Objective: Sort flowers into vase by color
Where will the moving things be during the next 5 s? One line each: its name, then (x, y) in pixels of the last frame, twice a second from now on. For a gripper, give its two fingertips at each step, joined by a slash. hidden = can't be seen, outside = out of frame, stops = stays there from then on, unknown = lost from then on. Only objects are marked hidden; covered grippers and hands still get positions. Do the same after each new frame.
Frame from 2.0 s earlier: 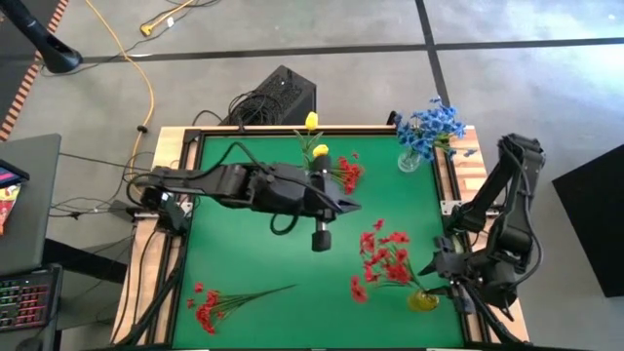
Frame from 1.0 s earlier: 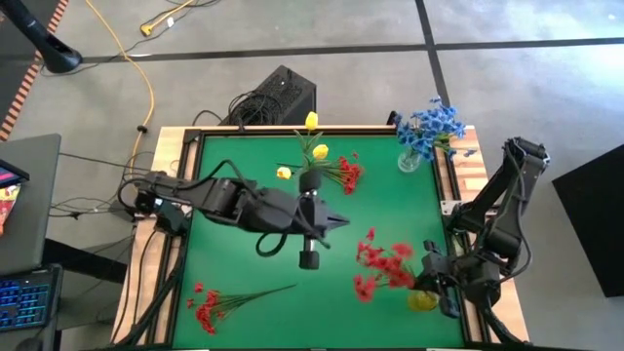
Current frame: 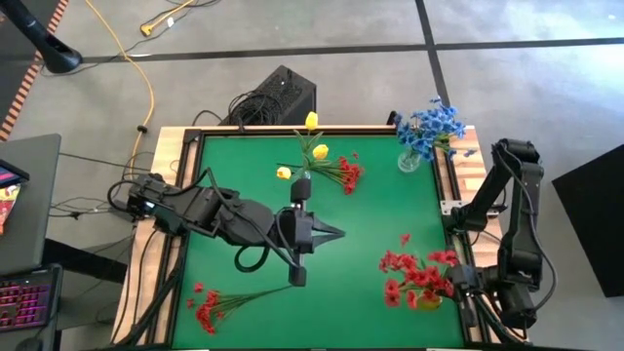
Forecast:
red flower bunch: (419, 276) (427, 280) (435, 284) (429, 281) (423, 290) stops
red flower bunch: (228, 305) (228, 305) (228, 305) (228, 305) (228, 305) (228, 305) (228, 305) (229, 304) (235, 297) (245, 289) (272, 278)
robot's left gripper: (344, 234)/(344, 234) (344, 234)/(344, 234) (338, 234)/(338, 234) (304, 231)/(304, 231) (267, 270)/(266, 270) (258, 286)/(258, 288) (259, 282)/(258, 299) (256, 289)/(256, 305) (255, 290)/(254, 297) (275, 281)/(275, 281) (319, 257)/(319, 257)
robot's right gripper: (424, 291)/(424, 289) (424, 295)/(421, 282) (442, 305)/(435, 287) (445, 286)/(442, 272) (445, 285)/(441, 270) (443, 269)/(439, 257) (426, 243)/(420, 229) (414, 219)/(410, 204) (413, 219)/(410, 203) (420, 213)/(414, 194) (402, 212)/(404, 189)

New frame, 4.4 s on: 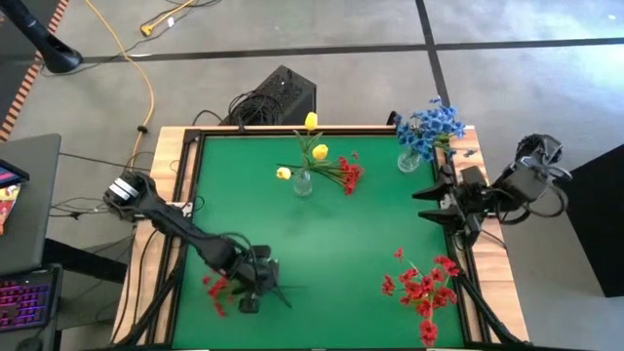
red flower bunch: (240, 292) (267, 280) (293, 269) (315, 258) (317, 250) (317, 245) (317, 245) (314, 245) (315, 255) (352, 211) (406, 177)
robot's left gripper: (268, 287)/(268, 288) (311, 264)/(311, 264) (327, 239)/(327, 239) (335, 228)/(335, 228) (336, 217)/(336, 217) (334, 214)/(334, 214) (334, 214)/(334, 214) (334, 214)/(334, 214) (333, 204)/(336, 212) (318, 186)/(321, 201) (319, 199)/(321, 214)
robot's right gripper: (418, 215)/(412, 198) (409, 215)/(409, 191) (383, 183)/(392, 162) (353, 208)/(355, 194) (341, 214)/(340, 202) (345, 212)/(342, 201) (336, 209)/(331, 200) (333, 208)/(331, 205) (337, 215)/(337, 215) (373, 197)/(373, 195) (408, 180)/(408, 179)

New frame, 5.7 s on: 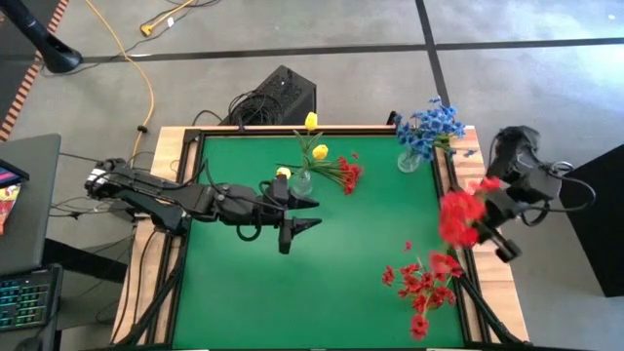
red flower bunch: (464, 222) (521, 282) (486, 311) (487, 319) (491, 326) (479, 328) (480, 330) (483, 333) (478, 336) (470, 337) (463, 337)
robot's left gripper: (319, 205)/(322, 220) (319, 204)/(322, 219) (319, 200)/(323, 214) (320, 201)/(322, 216) (341, 283)/(338, 298) (349, 311)/(346, 324) (355, 315)/(351, 328) (353, 322)/(348, 336) (360, 344)/outside (361, 339)/outside (364, 331)/(359, 345)
robot's right gripper: (447, 244)/(446, 243) (485, 289)/(483, 287) (456, 310)/(454, 309) (461, 322)/(459, 320) (459, 324)/(458, 323) (453, 335)/(452, 333) (453, 336)/(452, 334) (452, 336)/(451, 335) (451, 336)/(450, 335) (440, 330)/(439, 329) (437, 324)/(436, 322)

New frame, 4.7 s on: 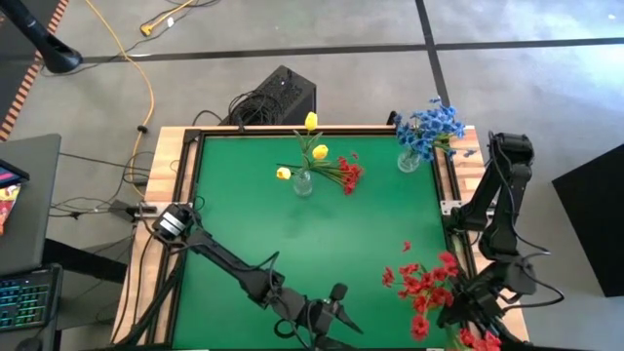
red flower bunch: (422, 286) (422, 283) (424, 280) (426, 278) (428, 276) (428, 276) (428, 276) (428, 274) (428, 272) (427, 270) (427, 265)
red flower bunch: (467, 337) (459, 337) (452, 335) (444, 333) (437, 331) (437, 331) (437, 331) (435, 330) (433, 327) (431, 324) (428, 319)
robot's left gripper: (363, 335)/(357, 349) (364, 331)/(359, 345) (365, 329)/(360, 343) (367, 330)/(362, 344) (402, 335)/(398, 349) (417, 318)/(415, 333) (422, 324)/(419, 338) (425, 313)/(423, 327) (428, 307)/(425, 322) (428, 304)/(426, 318) (429, 297)/(427, 311)
robot's right gripper: (440, 327)/(439, 325) (435, 321)/(434, 320) (431, 317)/(430, 316) (430, 315)/(429, 314) (429, 314)/(428, 312) (429, 314)/(428, 312) (429, 313)/(428, 312) (428, 313)/(427, 311) (428, 313)/(427, 311) (426, 310)/(426, 308) (424, 305)/(424, 303)

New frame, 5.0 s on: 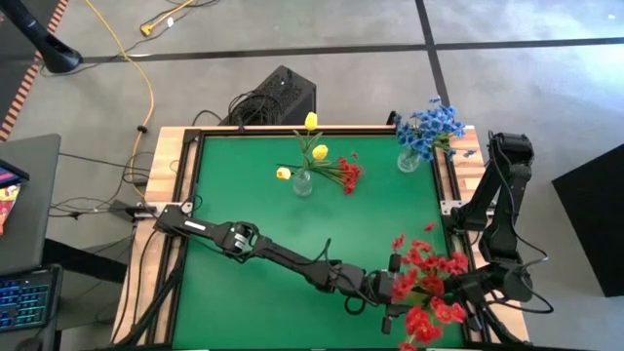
red flower bunch: (427, 265) (422, 263) (421, 263) (424, 265) (426, 265) (427, 265) (433, 265) (440, 266) stops
red flower bunch: (428, 319) (424, 313) (425, 315) (427, 306) (426, 298) (421, 295) (421, 295) (422, 294) (419, 292) (422, 294) (431, 298)
yellow glass vase: (423, 296) (422, 296) (422, 297) (422, 299) (422, 300) (422, 301) (422, 303) (421, 305) stops
robot's left gripper: (429, 297)/(427, 311) (429, 297)/(427, 311) (428, 299)/(427, 309) (428, 300)/(428, 303) (428, 302)/(428, 302) (428, 304)/(428, 304) (428, 306)/(428, 306) (427, 306)/(427, 306) (424, 307)/(424, 307) (422, 305)/(422, 306) (418, 310)/(415, 319)
robot's right gripper: (424, 305)/(424, 303) (422, 300)/(422, 298) (422, 300)/(421, 298) (423, 301)/(421, 297) (424, 302)/(422, 298) (430, 304)/(428, 299) (433, 308)/(425, 291) (452, 315)/(438, 296) (463, 312)/(446, 295) stops

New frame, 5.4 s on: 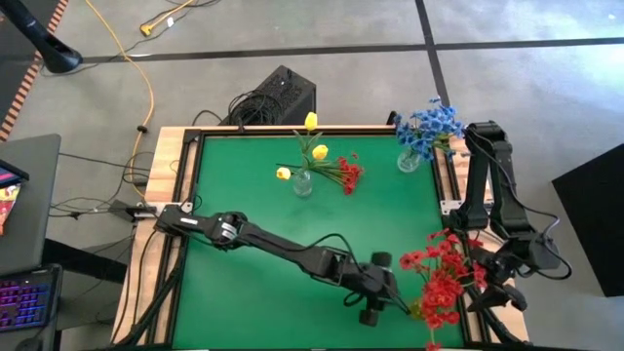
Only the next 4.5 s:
red flower bunch: (442, 268) (442, 268) (441, 268) (440, 268) (437, 269) (430, 269) (420, 272) stops
robot's left gripper: (400, 295)/(397, 305) (369, 234)/(371, 244) (350, 225)/(351, 234) (324, 167)/(327, 178) (278, 90)/(282, 98) (294, 126)/(294, 133) (295, 163)/(293, 169) (288, 162)/(286, 169) (284, 167)/(283, 173) (286, 157)/(286, 157)
robot's right gripper: (469, 311)/(452, 299) (465, 306)/(450, 296) (462, 306)/(448, 295) (459, 306)/(445, 295) (456, 306)/(443, 295) (445, 300)/(434, 289) (442, 298)/(431, 287) stops

